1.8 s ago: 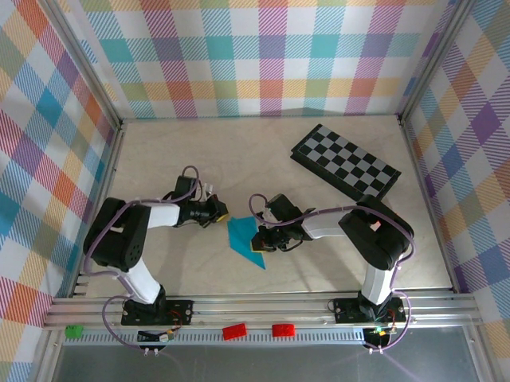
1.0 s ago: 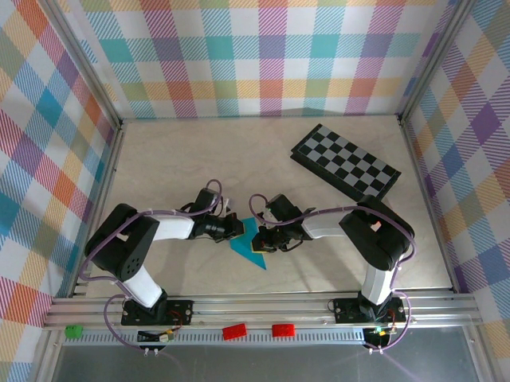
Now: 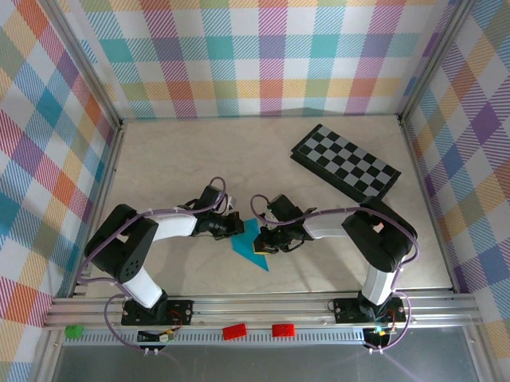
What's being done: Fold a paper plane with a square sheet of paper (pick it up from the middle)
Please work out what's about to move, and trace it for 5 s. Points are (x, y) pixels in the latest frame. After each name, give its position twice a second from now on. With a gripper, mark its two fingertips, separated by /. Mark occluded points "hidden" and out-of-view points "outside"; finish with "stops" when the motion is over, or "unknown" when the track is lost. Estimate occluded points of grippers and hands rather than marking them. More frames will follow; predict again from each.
blue folded paper: (248, 240) (248, 240) (249, 240) (249, 240) (249, 240) (249, 240) (249, 240) (249, 240) (248, 239) (247, 237) (254, 224)
robot's left gripper: (243, 230)/(243, 230) (243, 229)/(243, 229) (242, 229)/(242, 229) (242, 229)/(242, 229) (242, 229)/(242, 229) (242, 229)/(242, 229) (242, 229)/(242, 229) (242, 229)/(242, 229) (242, 229)/(242, 229) (242, 229)/(242, 229) (239, 214)/(242, 212)
robot's right gripper: (256, 252)/(256, 252) (246, 239)/(246, 239) (255, 250)/(255, 250) (262, 254)/(263, 254) (257, 259)/(258, 259) (271, 272)/(274, 272) (265, 260)/(275, 264) (263, 264)/(271, 268) (260, 257)/(268, 261) (257, 245)/(261, 247) (262, 245)/(263, 245)

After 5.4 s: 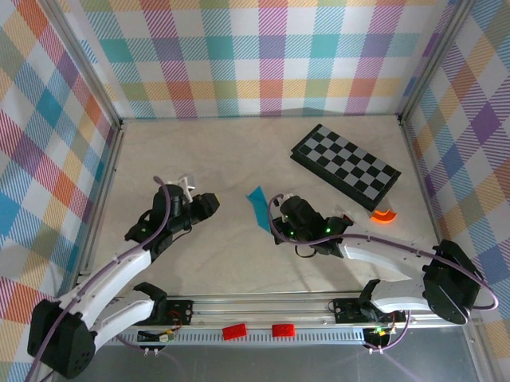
blue folded paper: (261, 210) (258, 219) (255, 227) (253, 232) stops
robot's left gripper: (212, 200)/(217, 198) (186, 209)/(191, 206) (180, 211)/(184, 208) (188, 213)/(192, 210) (203, 213)/(207, 210) (219, 215)/(220, 214) (245, 217)/(245, 217) (245, 224)/(245, 224) stops
robot's right gripper: (274, 224)/(275, 224) (281, 222)/(281, 221) (258, 245)/(262, 241) (255, 231)/(260, 231) (257, 240)/(258, 241) (249, 239)/(252, 242) (271, 223)/(277, 226) (268, 231)/(276, 235) (262, 230)/(270, 235) (258, 224)/(265, 229) (260, 222)/(265, 225)

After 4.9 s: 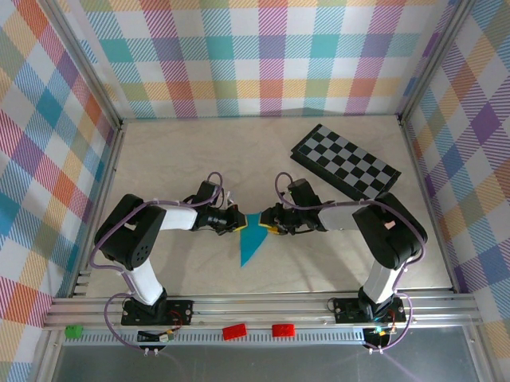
blue folded paper: (253, 235) (252, 234) (252, 234) (256, 230) (260, 225) stops
robot's left gripper: (247, 225)/(247, 225) (247, 225)/(247, 225) (246, 226)/(246, 226) (239, 215)/(242, 213) (242, 235)/(250, 239) (251, 241)/(259, 249) (251, 238)/(256, 244) (251, 237)/(254, 241) stops
robot's right gripper: (260, 223)/(266, 226) (258, 223)/(262, 226) (260, 226)/(260, 226) (264, 222)/(264, 222) (271, 219)/(271, 219) stops

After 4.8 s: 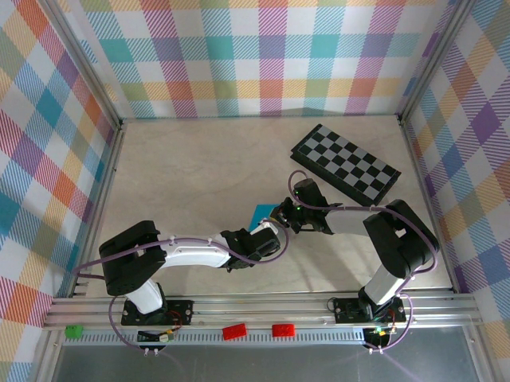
robot's left gripper: (251, 239)/(252, 241) (251, 239)/(252, 240) (252, 239)/(253, 240) (252, 239)/(253, 240) (254, 244)/(254, 244) (256, 244)/(256, 244) (260, 246)/(260, 246) (262, 248)/(262, 248) (256, 244)/(256, 244) (253, 242)/(253, 242) (251, 238)/(253, 241)
robot's right gripper: (272, 217)/(272, 217) (272, 217)/(272, 217) (272, 217)/(272, 217) (272, 217)/(272, 217) (281, 215)/(288, 221) (293, 217)/(301, 223) (292, 218)/(301, 224) (286, 218)/(297, 225) (274, 217)/(284, 227) (272, 217)/(279, 224) (273, 220)/(274, 221)

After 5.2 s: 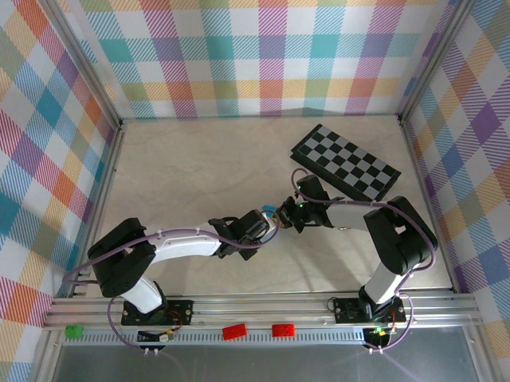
blue folded paper: (265, 224) (266, 224) (267, 225) (271, 227) (277, 227) (281, 226) stops
robot's left gripper: (250, 237)/(254, 242) (249, 237)/(251, 241) (250, 238)/(251, 238) (257, 242)/(257, 242) (262, 246)/(262, 246) (269, 245)/(269, 245) (275, 246)/(275, 246) stops
robot's right gripper: (273, 220)/(273, 220) (273, 219)/(273, 219) (273, 218)/(273, 219) (288, 213)/(294, 218) (297, 215)/(303, 220) (297, 228)/(301, 231) (284, 231)/(285, 232) (286, 228)/(287, 228) stops

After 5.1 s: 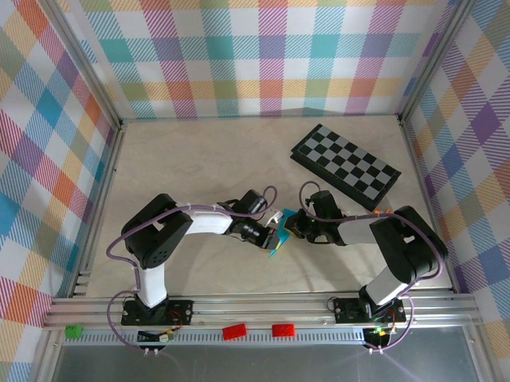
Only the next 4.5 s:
robot's left gripper: (278, 247)/(278, 247) (276, 245)/(280, 247) (262, 237)/(270, 237) (271, 238)/(275, 237) (275, 243)/(278, 242) (278, 243)/(278, 243) (277, 244)/(280, 243) (274, 234)/(280, 233) (275, 235)/(278, 235) (281, 234)/(281, 234)

